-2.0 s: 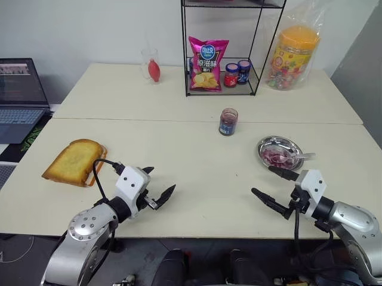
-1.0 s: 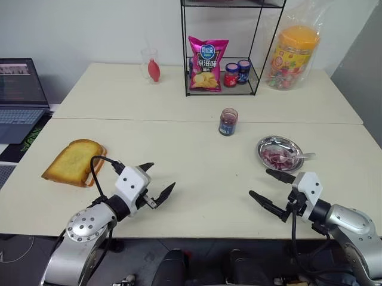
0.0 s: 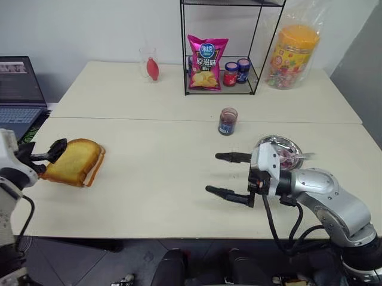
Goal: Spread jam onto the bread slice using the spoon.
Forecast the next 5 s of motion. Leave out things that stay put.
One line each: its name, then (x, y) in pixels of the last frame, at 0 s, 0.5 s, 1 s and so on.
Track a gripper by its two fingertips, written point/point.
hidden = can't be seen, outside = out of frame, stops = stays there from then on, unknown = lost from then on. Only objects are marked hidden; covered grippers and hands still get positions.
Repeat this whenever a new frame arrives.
toasted bread slice: (74, 163) (71, 164) (70, 164) (70, 164) (73, 162) (113, 150) (184, 167) (189, 173) stops
left gripper: (35, 142)/(66, 139) (40, 166)/(58, 155) (47, 182)/(60, 173) (51, 176)/(56, 170) (49, 173)/(50, 169) (86, 152)/(88, 147) (162, 167)/(164, 162) (167, 178)/(169, 173) (143, 177)/(159, 173) (171, 143)/(188, 165) (199, 145)/(204, 182)
right gripper: (215, 155)/(205, 188) (200, 160)/(198, 198) (196, 157)/(197, 196) (198, 159)/(198, 197) (199, 159)/(199, 198) (207, 162)/(207, 200) (234, 170)/(233, 206) (235, 173)/(233, 208) (239, 170)/(235, 204) (265, 151)/(251, 178) (321, 140)/(298, 150)

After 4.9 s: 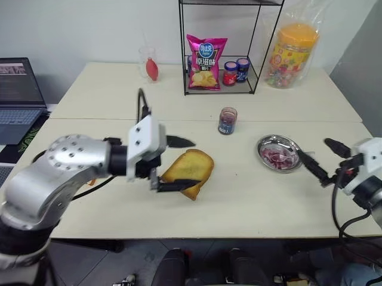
toasted bread slice: (189, 173) (185, 174) (184, 175) (184, 175) (184, 175) stops
metal spoon: (292, 157) (287, 155) (286, 154) (286, 154) (285, 144) (284, 126) (282, 108) (241, 94) (226, 96) (222, 106) (221, 111)
left gripper: (196, 144)/(201, 181) (210, 149)/(213, 185) (213, 149)/(216, 185) (212, 149)/(215, 184) (201, 143)/(207, 176) (184, 134)/(195, 163) (167, 125)/(182, 150) (162, 124)/(180, 146) (166, 127)/(183, 149) (169, 126)/(186, 148) (169, 125)/(186, 148)
right gripper: (325, 140)/(297, 150) (305, 142)/(302, 150) (302, 139)/(305, 149) (296, 137)/(299, 147) (295, 126)/(298, 135) (297, 106)/(299, 116) (300, 87)/(301, 96) (250, 68)/(253, 79) (230, 72)/(234, 84) (222, 84)/(227, 95) (221, 93)/(226, 102)

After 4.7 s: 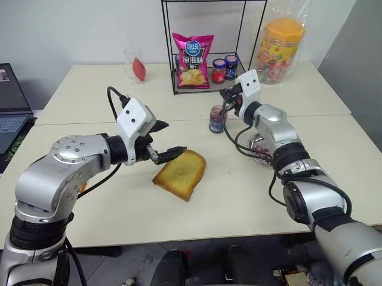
metal spoon: (220, 110) (221, 111) (222, 112) (222, 109) (223, 107) (224, 106) (225, 105) (226, 105) (227, 104) (230, 100) (220, 104)
left gripper: (169, 125)/(187, 147) (169, 126)/(186, 148) (169, 127)/(185, 150) (167, 128)/(184, 150) (167, 129)/(184, 150) (167, 128)/(183, 150) (167, 128)/(183, 150) (167, 129)/(184, 150) (167, 128)/(183, 150) (169, 127)/(185, 149) (160, 139)/(177, 160)
right gripper: (220, 91)/(225, 100) (222, 95)/(226, 103) (224, 97)/(228, 104) (229, 93)/(231, 100) (231, 90)/(232, 98) (232, 90)/(234, 97) (234, 89)/(236, 97) (236, 90)/(237, 98) (238, 89)/(239, 97) (243, 85)/(244, 92) (234, 87)/(235, 94)

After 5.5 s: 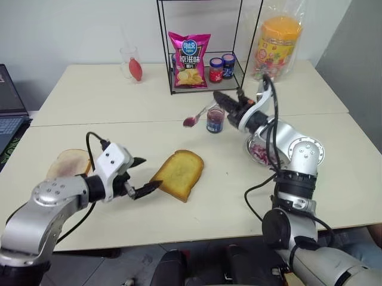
metal spoon: (201, 113) (185, 150) (175, 160) (176, 156) (178, 156) (175, 153) (177, 160) (188, 155) (198, 151) (192, 147) (188, 159)
left gripper: (146, 160)/(163, 181) (132, 179)/(150, 199) (137, 176)/(156, 197) (140, 179)/(158, 199) (143, 180)/(161, 201) (143, 179)/(161, 200) (140, 177)/(159, 197) (142, 177)/(160, 198) (144, 177)/(161, 198) stops
right gripper: (214, 92)/(216, 101) (189, 129)/(192, 136) (176, 139)/(179, 146) (172, 136)/(176, 142) (169, 140)/(175, 144) (169, 135)/(174, 140) (181, 136)/(184, 144) (193, 134)/(196, 142) (205, 132)/(208, 140) (201, 126)/(204, 133) (197, 139)/(200, 147)

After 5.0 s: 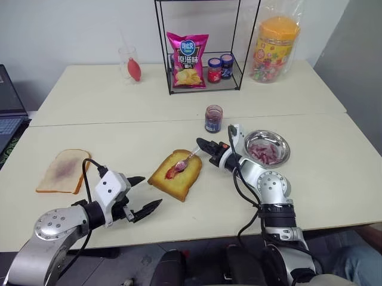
metal spoon: (188, 159) (197, 159) (183, 161) (185, 167) (195, 159) (198, 156) (203, 156) (221, 146) (273, 138) (284, 141) (285, 145)
left gripper: (146, 178)/(162, 199) (146, 179)/(162, 201) (146, 180)/(162, 202) (147, 181)/(163, 203) (148, 180)/(164, 202) (148, 179)/(165, 201) (148, 179)/(164, 202) (160, 174)/(176, 197) (209, 155)/(220, 182) (231, 146)/(244, 173) (235, 144)/(250, 170)
right gripper: (197, 139)/(200, 147) (205, 139)/(208, 147) (192, 139)/(195, 146) (193, 147)/(197, 154) (205, 138)/(208, 146) (209, 137)/(212, 145) (214, 137)/(217, 145) (234, 127)/(236, 135) (289, 122)/(291, 130) (299, 128)/(301, 135) (295, 134)/(297, 142)

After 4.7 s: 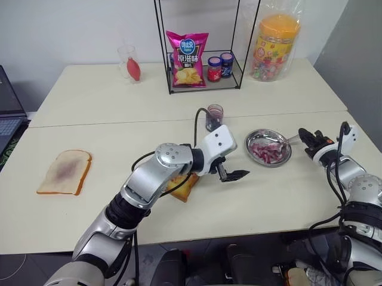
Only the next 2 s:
left gripper: (235, 145)/(250, 172) (235, 143)/(249, 169) (198, 145)/(212, 171) (161, 146)/(175, 172) (128, 150)/(141, 177)
right gripper: (299, 129)/(301, 137) (292, 137)/(294, 145) (295, 137)/(289, 150) (298, 138)/(283, 154) (300, 143)/(284, 166)

